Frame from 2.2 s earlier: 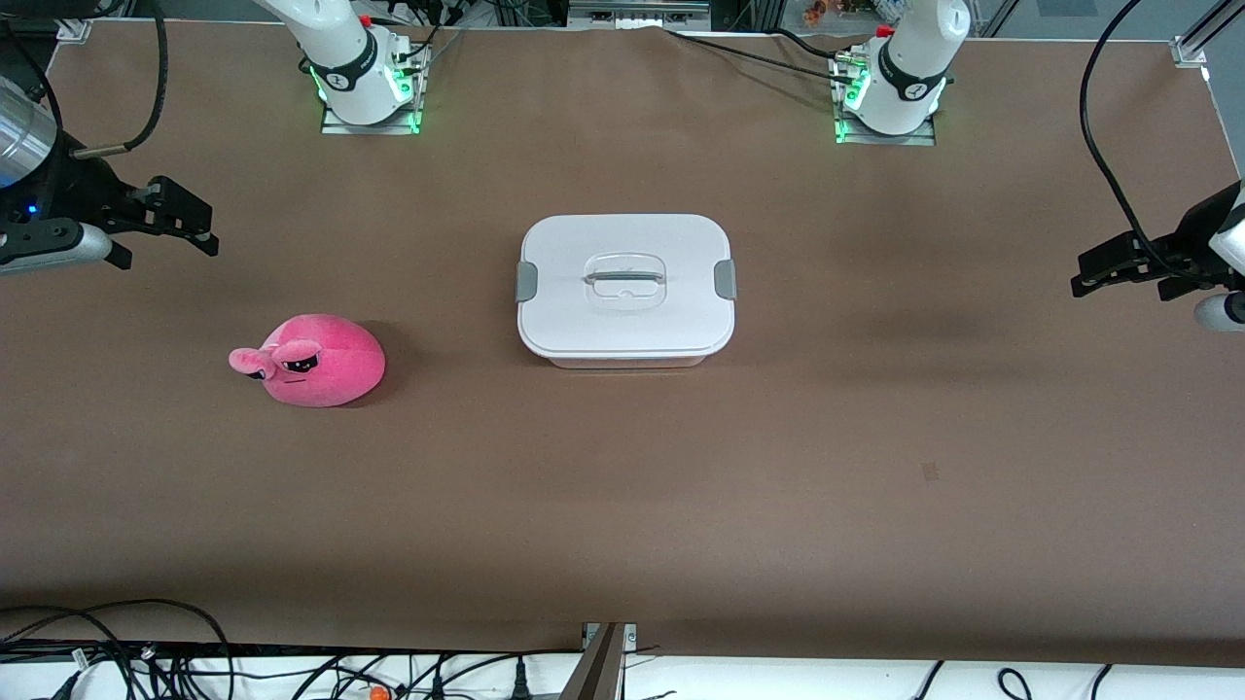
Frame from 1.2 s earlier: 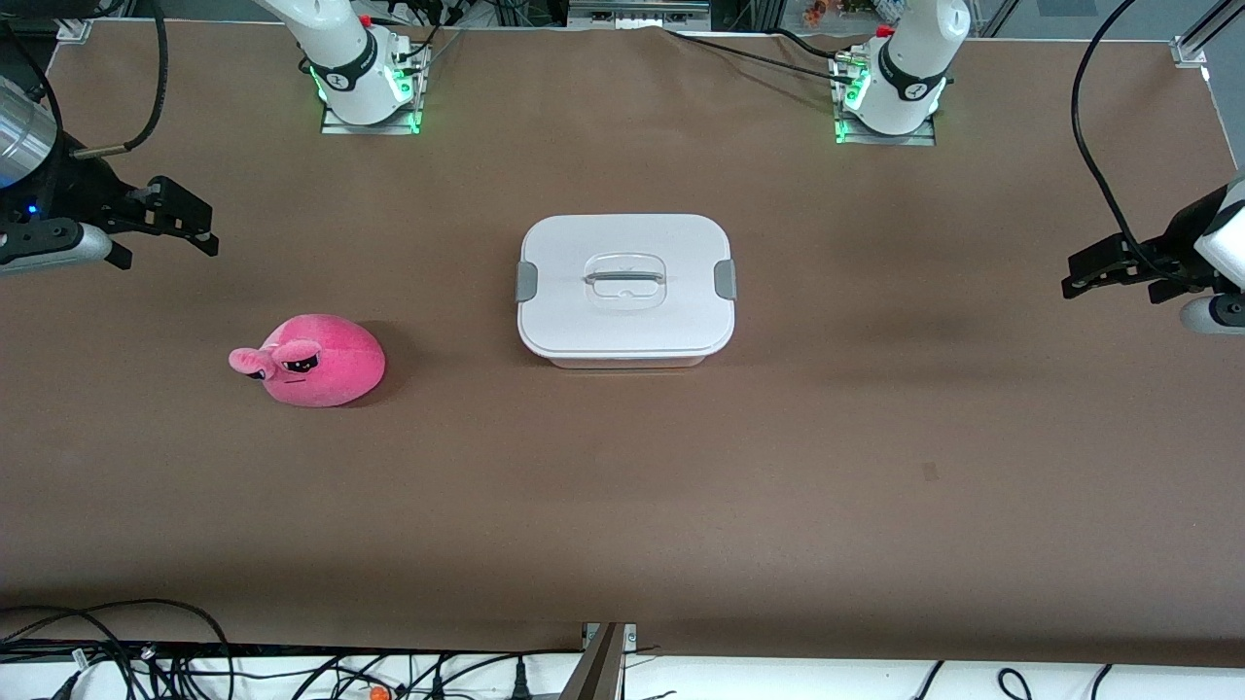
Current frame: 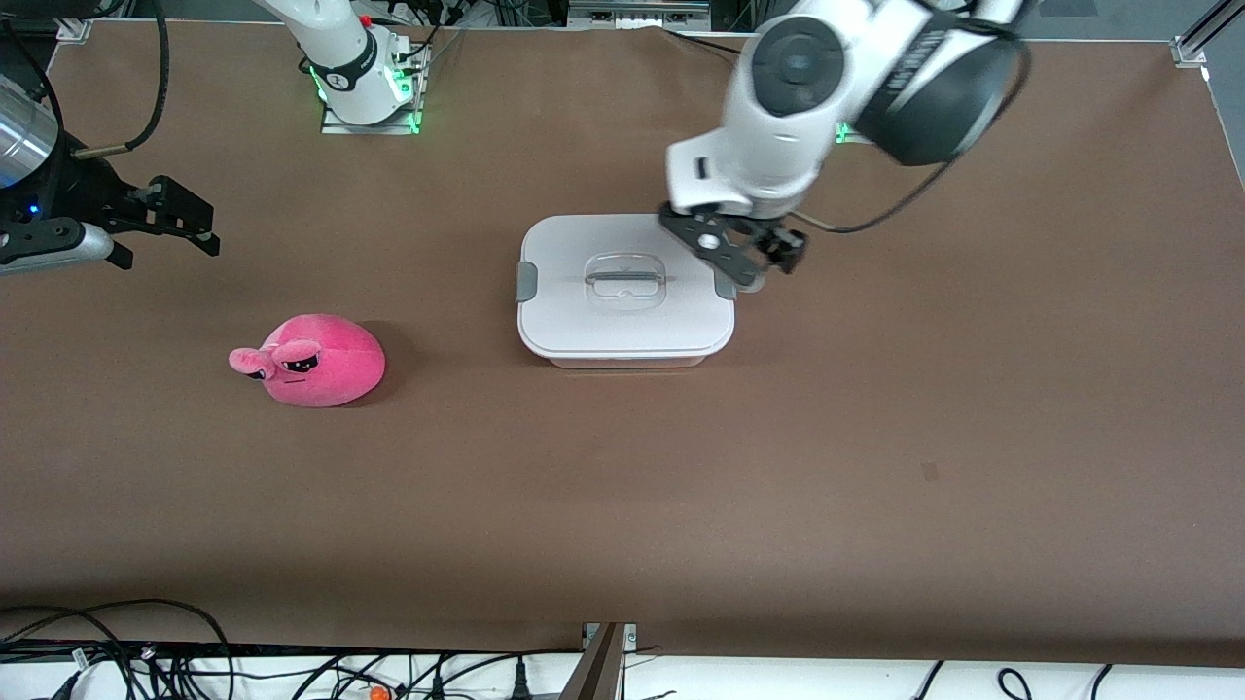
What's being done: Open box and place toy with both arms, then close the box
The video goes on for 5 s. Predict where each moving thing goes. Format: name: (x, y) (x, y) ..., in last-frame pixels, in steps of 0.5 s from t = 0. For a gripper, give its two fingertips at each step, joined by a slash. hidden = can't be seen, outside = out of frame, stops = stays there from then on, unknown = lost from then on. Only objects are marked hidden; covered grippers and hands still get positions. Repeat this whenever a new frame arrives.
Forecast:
white box lid with grey clips: (626, 286) (626, 286) (626, 286) (626, 286) (626, 286) (626, 286) (626, 285) (625, 284) (649, 286) (747, 336) (856, 362)
robot's left gripper: (710, 222)/(764, 264) (632, 246)/(658, 299) (615, 243)/(622, 297) (621, 250)/(626, 302) (625, 252)/(628, 303) (624, 259)/(627, 297) (625, 276)/(626, 280) (624, 271)/(624, 275) (645, 264)/(646, 269) (751, 305)/(753, 310) (879, 347)/(883, 351)

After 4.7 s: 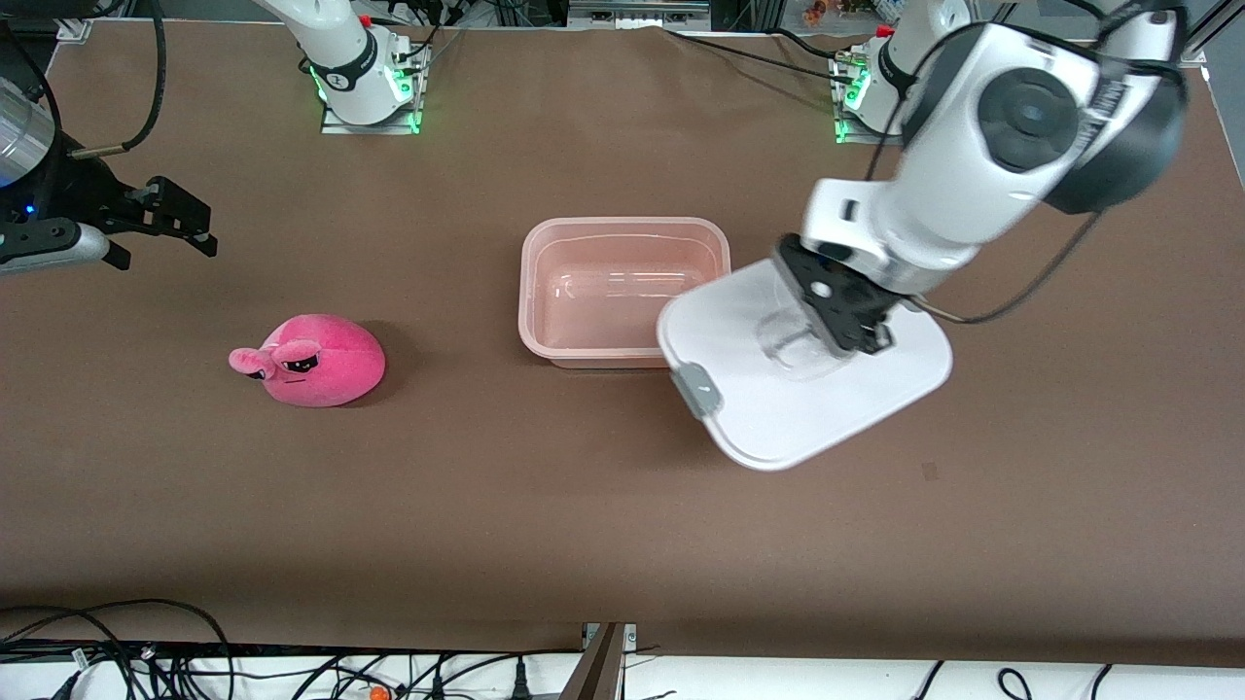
white box lid with grey clips: (805, 358) (899, 366) (931, 363) (963, 360) (972, 360) stops
robot's left gripper: (817, 329)/(820, 334) (913, 345)/(917, 349) (986, 346)/(990, 350) (995, 341)/(998, 346) stops
robot's right gripper: (131, 262)/(211, 251) (146, 291)/(218, 282) (105, 304)/(174, 289) (139, 312)/(205, 297) (181, 346)/(246, 333) (215, 348)/(278, 336) (234, 339)/(293, 328) (244, 363)/(302, 353) (262, 365)/(295, 359) (280, 364)/(284, 364) (293, 358)/(296, 357)

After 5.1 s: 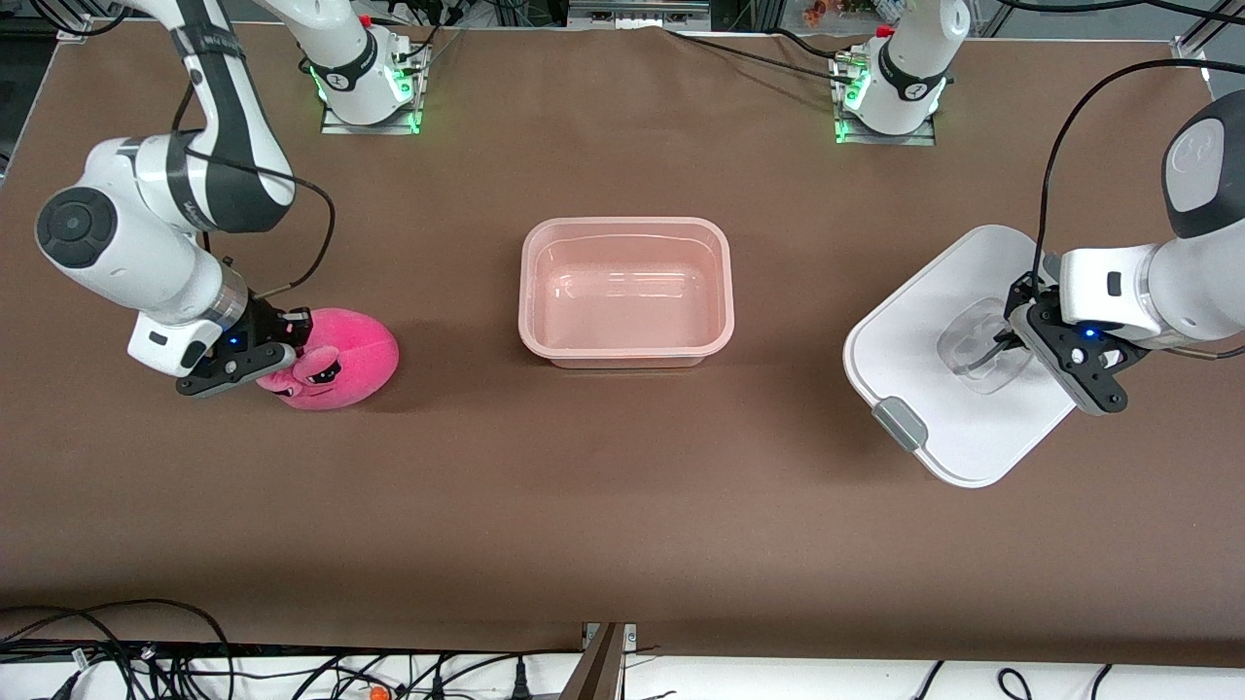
pink plush toy: (333, 358) (409, 308) (485, 259) (536, 242) (556, 258) (574, 270) (583, 281) (594, 296) (619, 303) (632, 306) (638, 309)
robot's right gripper: (293, 355)/(297, 353) (355, 319)/(358, 317) (475, 234)/(478, 232) (555, 224)/(558, 221) (571, 243)/(573, 240) (586, 253)/(588, 251) (597, 268)/(598, 265) (606, 286)/(607, 284) (636, 296)/(638, 294) (651, 303)/(666, 286) (658, 279)/(701, 247)

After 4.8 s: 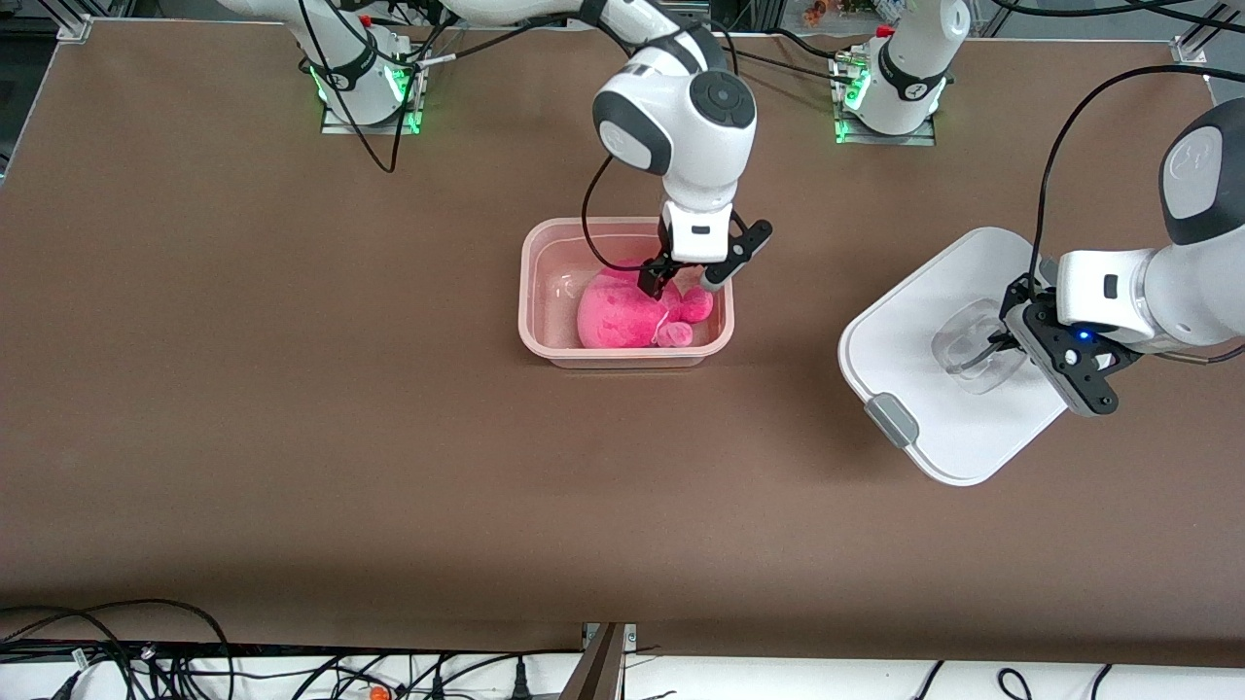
white box lid with grey clips: (969, 356) (962, 355) (902, 343) (775, 320) (694, 303) (663, 295) (632, 286) stops
robot's left gripper: (993, 340)/(996, 345) (992, 340)/(996, 345) (948, 338)/(951, 343) (781, 313)/(782, 317) (666, 277)/(666, 282) (638, 259)/(638, 263) (632, 274)/(632, 278) (630, 274)/(630, 278) (628, 274)/(628, 278) (625, 278)/(625, 282) (618, 272)/(621, 302)
robot's right gripper: (654, 295)/(688, 266) (625, 276)/(680, 248) (464, 295)/(539, 277) (258, 255)/(334, 242) (143, 223)/(217, 211) (134, 231)/(208, 224) (156, 243)/(229, 236) stops

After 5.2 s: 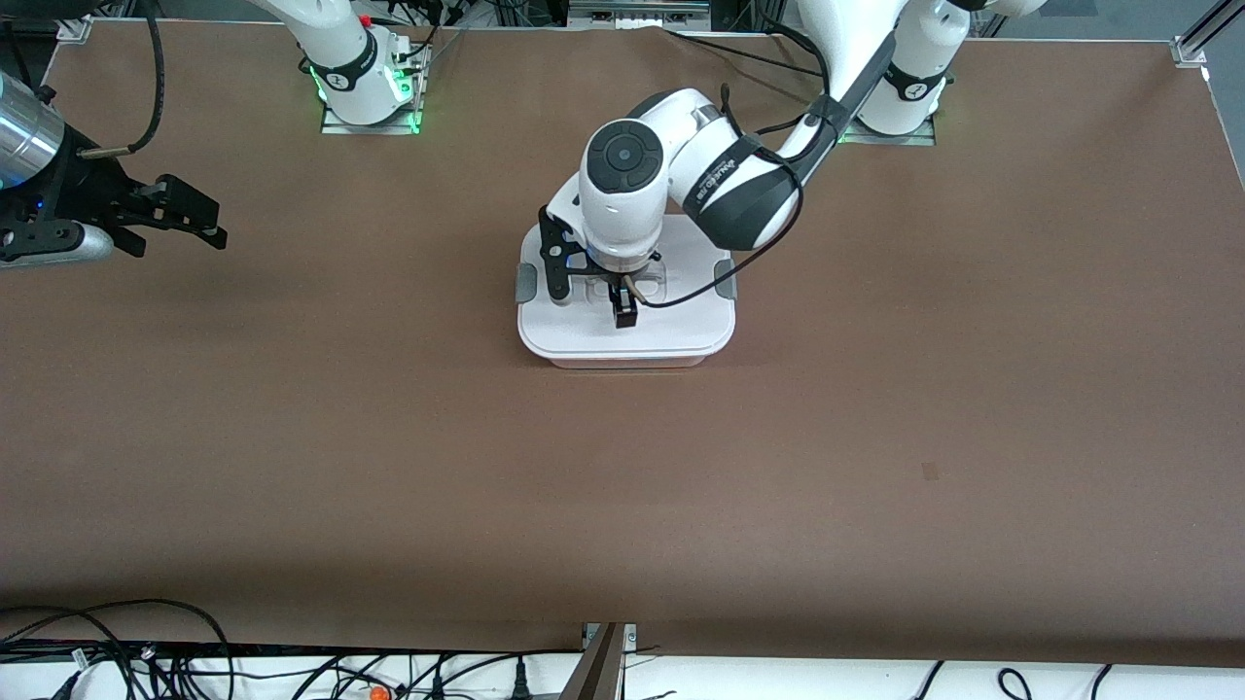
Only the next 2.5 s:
robot's left gripper: (613, 269)/(620, 317) (671, 300)/(698, 357) (858, 366)/(918, 418) (1055, 325)/(1135, 359) (1048, 257)/(1125, 251) (1035, 255)/(1111, 248)
robot's right gripper: (145, 249)/(220, 243) (135, 252)/(212, 245) (132, 254)/(210, 247) (119, 261)/(198, 255) stops

